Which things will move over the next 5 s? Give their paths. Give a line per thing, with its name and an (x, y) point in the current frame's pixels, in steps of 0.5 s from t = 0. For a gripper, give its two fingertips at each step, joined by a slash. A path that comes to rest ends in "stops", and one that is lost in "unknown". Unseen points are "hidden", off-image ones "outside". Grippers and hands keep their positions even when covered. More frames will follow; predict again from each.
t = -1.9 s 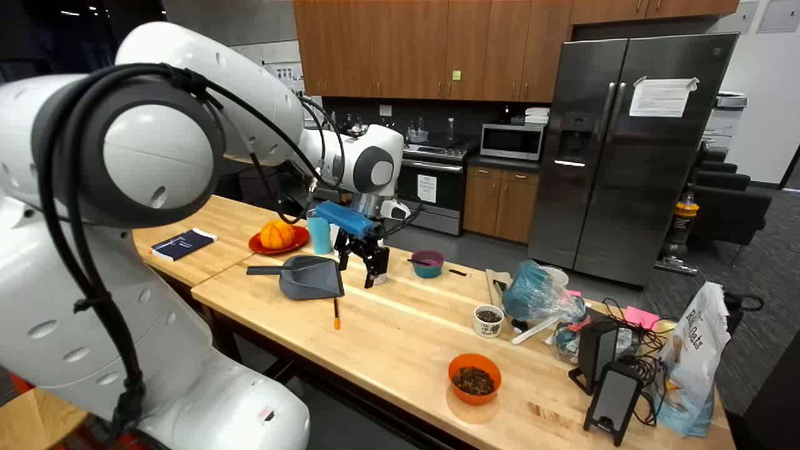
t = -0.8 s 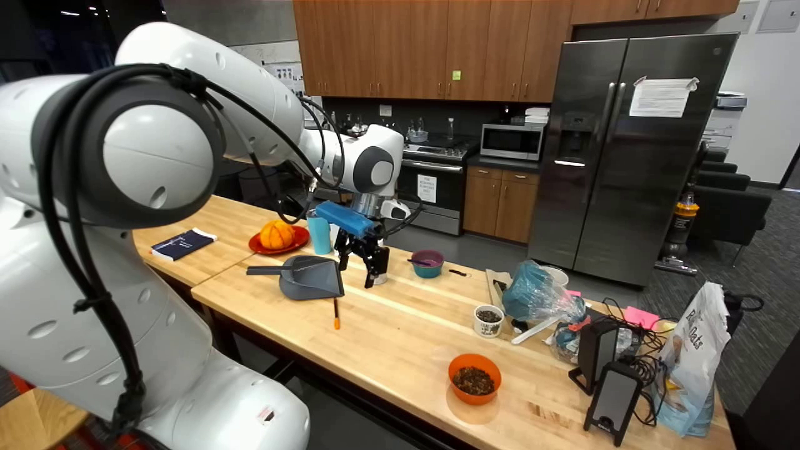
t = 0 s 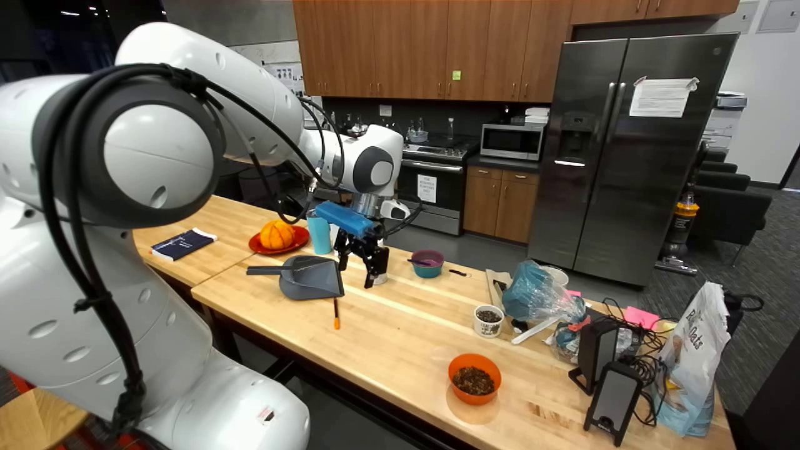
gripper: (367, 289)/(343, 273) (373, 285)/(349, 269) (390, 290)/(367, 274) (390, 289)/(367, 272) (390, 289)/(367, 272) (391, 289)/(368, 273) (415, 298)/(395, 279) (438, 312)/(418, 291) (440, 322)/(422, 300) (440, 334)/(422, 312) (442, 344)/(424, 321)

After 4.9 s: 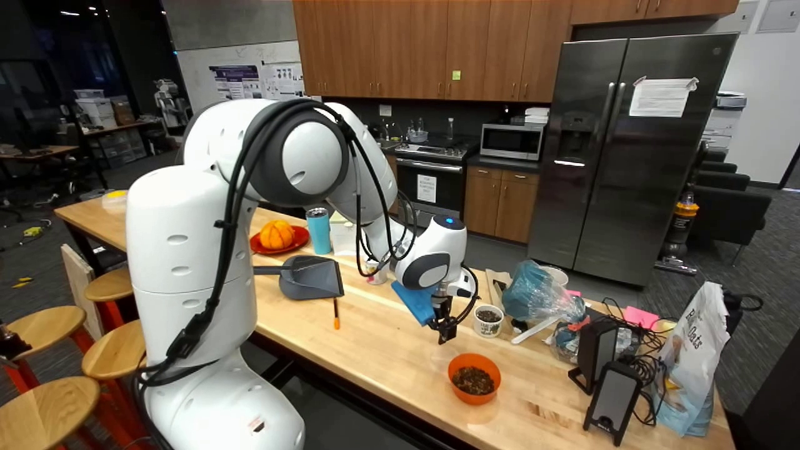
gripper: (441, 343)/(423, 320) (443, 349)/(426, 325) (445, 352)/(428, 327) (451, 358)/(434, 332) (460, 366)/(443, 340) (461, 366)/(442, 341) (455, 367)/(434, 344) (436, 341)/(415, 322) (435, 338)/(416, 319) (436, 341)/(417, 321) (440, 355)/(422, 334)

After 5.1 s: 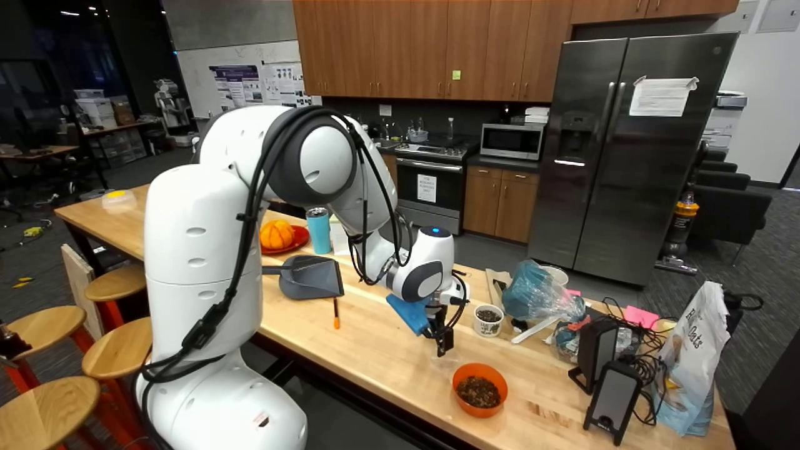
gripper: (441, 355)/(422, 335) (438, 357)/(429, 347) (437, 354)/(436, 353) (431, 352)/(431, 352) (409, 322)/(408, 322) (388, 286)/(388, 286) (389, 287)/(388, 287) (392, 285)/(391, 285) (387, 264)/(386, 264) (377, 256)/(377, 256) (371, 257)/(370, 257)

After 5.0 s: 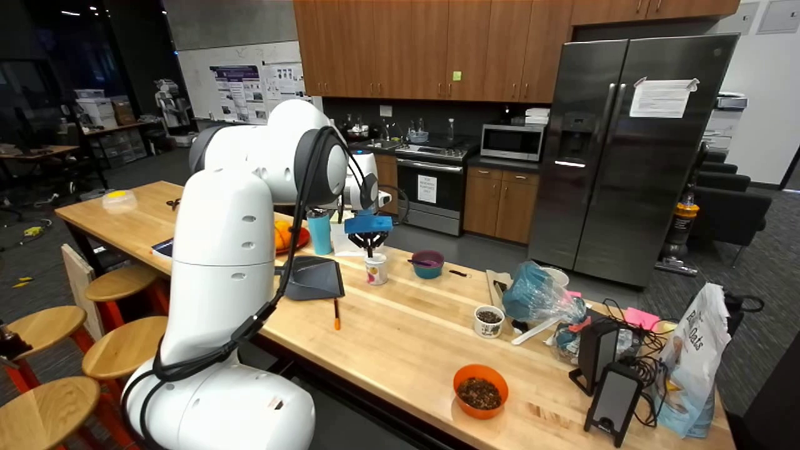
gripper: (371, 257)/(370, 257) (370, 256)/(369, 256) (367, 256)/(367, 256) (365, 256)/(365, 256) (367, 256)/(366, 256) (375, 254)/(361, 256) (379, 248)/(355, 252) (379, 247)/(356, 250) (391, 238)/(368, 242) (401, 236)/(378, 237) (404, 244)/(381, 243)

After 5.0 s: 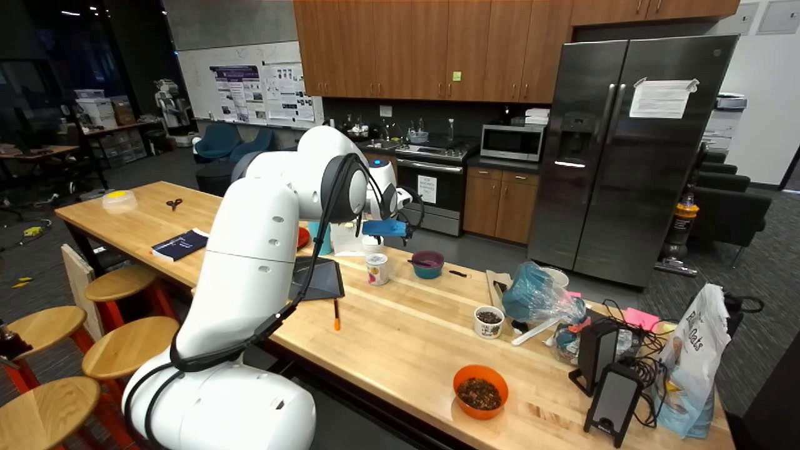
white mug with colorful print: (376, 269) (376, 269) (376, 269) (376, 269) (376, 269) (376, 269) (376, 269) (376, 269) (373, 271) (368, 273) (364, 281)
gripper: (404, 244)/(381, 243) (406, 248)/(382, 247) (403, 253)/(380, 251) (402, 251)/(379, 250) (405, 254)/(381, 254) (405, 257)/(381, 257) (406, 258)/(383, 257) (405, 259)/(382, 258) (400, 262)/(377, 262) (397, 264)/(374, 264) (393, 272)/(369, 271)

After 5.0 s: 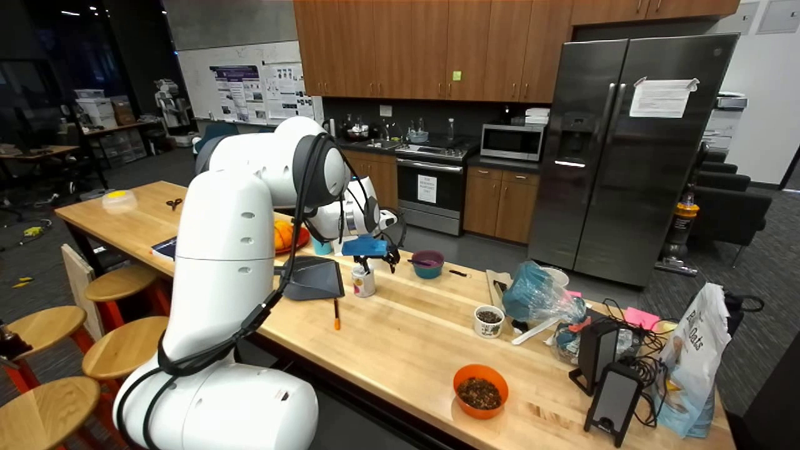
gripper: (393, 272)/(369, 271) (393, 279)/(368, 279) (392, 276)/(367, 277) (396, 257)/(371, 258) (401, 244)/(376, 242) (398, 250)/(373, 249) (396, 248)/(371, 248) (395, 249)/(370, 250) (397, 252)/(373, 256) (401, 257)/(380, 263) (395, 256)/(375, 263)

